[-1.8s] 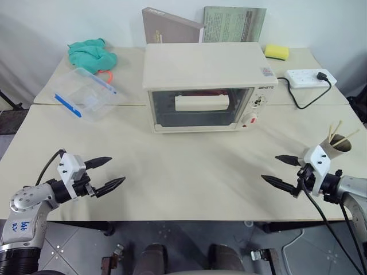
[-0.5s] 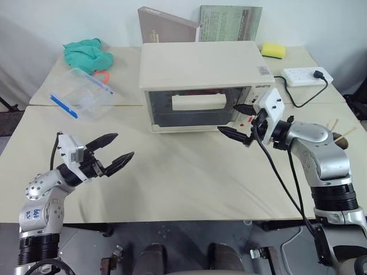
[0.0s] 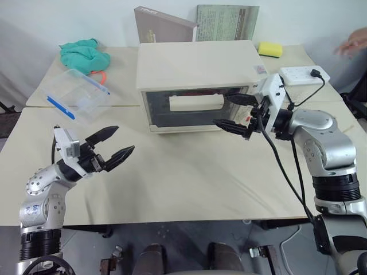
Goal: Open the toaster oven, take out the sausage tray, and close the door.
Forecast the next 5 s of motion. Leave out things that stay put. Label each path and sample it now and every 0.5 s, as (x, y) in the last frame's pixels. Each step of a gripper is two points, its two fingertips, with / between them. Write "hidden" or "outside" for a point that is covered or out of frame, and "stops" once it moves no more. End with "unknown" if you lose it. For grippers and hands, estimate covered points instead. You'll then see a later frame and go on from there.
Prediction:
glass oven door with white handle: (193, 109) (193, 110) (194, 110) (193, 109) (192, 108) (193, 112) (194, 120) (192, 123) (197, 124) (203, 126) (204, 142)
left gripper: (119, 127)/(135, 146) (117, 122)/(133, 140) (119, 118)/(131, 134) (127, 113)/(132, 120) (130, 117)/(131, 119) (127, 117)/(129, 119) (131, 114)/(133, 116) (150, 110)/(152, 112) (160, 112)/(161, 113) (163, 115)/(164, 118) (170, 136)/(171, 139)
right gripper: (225, 97)/(213, 121) (220, 106)/(209, 132) (217, 123)/(208, 148) (218, 127)/(209, 152) (222, 107)/(209, 131) (221, 106)/(208, 132) (217, 117)/(208, 146) (217, 120)/(207, 150) (218, 150)/(212, 176) (229, 159)/(225, 184) (272, 142)/(265, 167)

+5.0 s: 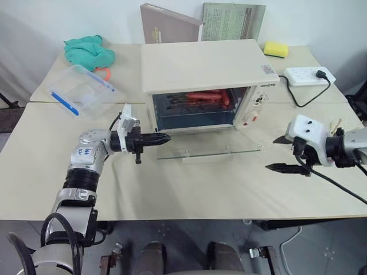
glass oven door with white handle: (204, 142) (202, 154) (198, 154) (194, 154) stops
metal tray with sausages: (197, 97) (197, 97) (193, 97) (189, 97) (188, 96) (188, 98) (188, 106) (188, 114) (190, 118) (192, 120) (193, 126)
white toaster oven: (208, 86) (208, 86) (202, 86) (198, 86) stops
left gripper: (170, 136)/(171, 139) (170, 154)/(171, 156) (165, 153)/(166, 155) (165, 152)/(166, 154) (165, 151)/(165, 153) (159, 144)/(160, 147) (142, 142)/(144, 145) (123, 135)/(131, 144) (127, 141)/(135, 144) (137, 140)/(141, 142) (143, 138)/(144, 140)
right gripper: (272, 142)/(265, 167) (243, 119)/(233, 145) (207, 110)/(200, 129) (186, 104)/(186, 117) (185, 105)/(187, 111) (188, 110)/(189, 113) (190, 120)/(191, 122) (192, 128)/(192, 131) (194, 133)/(194, 135) (197, 136)/(197, 138) (199, 142)/(200, 144)

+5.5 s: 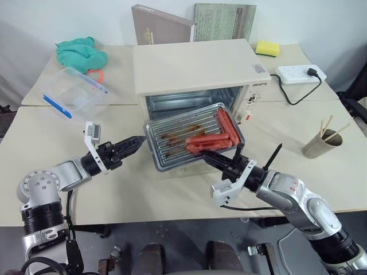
metal tray with sausages: (194, 137) (194, 145) (193, 149) (193, 148) (193, 150) (195, 153) (198, 157) (180, 159) (141, 168) (121, 176) (102, 176)
left gripper: (146, 136)/(144, 139) (155, 144)/(152, 153) (161, 146)/(156, 159) (163, 150)/(160, 157) (164, 152)/(163, 154) (166, 154)/(165, 157) (169, 158)/(168, 160) (152, 160)/(151, 163) (115, 173)/(115, 176) (96, 184)/(97, 186) (77, 189)/(78, 192)
right gripper: (201, 151)/(201, 154) (201, 159)/(202, 161) (200, 162)/(201, 164) (200, 163)/(200, 166) (200, 164)/(200, 167) (197, 164)/(199, 176) (194, 162)/(198, 190) (220, 142)/(222, 176) (241, 129)/(238, 158) (246, 130)/(242, 155) (245, 142)/(243, 154)

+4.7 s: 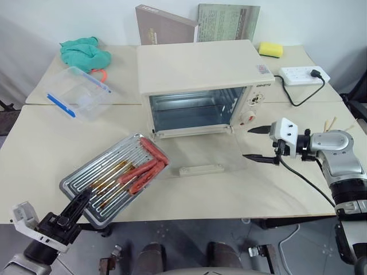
glass oven door with white handle: (199, 154) (198, 154) (199, 148) (199, 125) (199, 108) (198, 108) (203, 108) (210, 108) (213, 110) (212, 111) (203, 111)
metal tray with sausages: (115, 179) (93, 174) (72, 164) (81, 170) (92, 179) (147, 188) (190, 175) (208, 173) (210, 173) (208, 174) (203, 174)
white toaster oven: (202, 87) (202, 87) (201, 86) (202, 85) (204, 84) (202, 84) (208, 84) (216, 85) (219, 88) (217, 89) (208, 88)
left gripper: (91, 187)/(91, 190) (68, 191)/(69, 193) (49, 183)/(50, 186) (58, 187)/(60, 189) (68, 194)/(69, 197) (118, 192)/(118, 195) (159, 168)/(158, 171) (180, 163)/(179, 165) (184, 163)/(183, 165) (185, 161)/(182, 166) (180, 158)/(171, 170)
right gripper: (247, 131)/(242, 155) (244, 148)/(244, 152) (239, 142)/(239, 143) (239, 118)/(239, 120) (237, 101)/(237, 103) (251, 144)/(251, 146) (261, 155)/(261, 157) (266, 156)/(266, 159) (267, 153)/(267, 155) stops

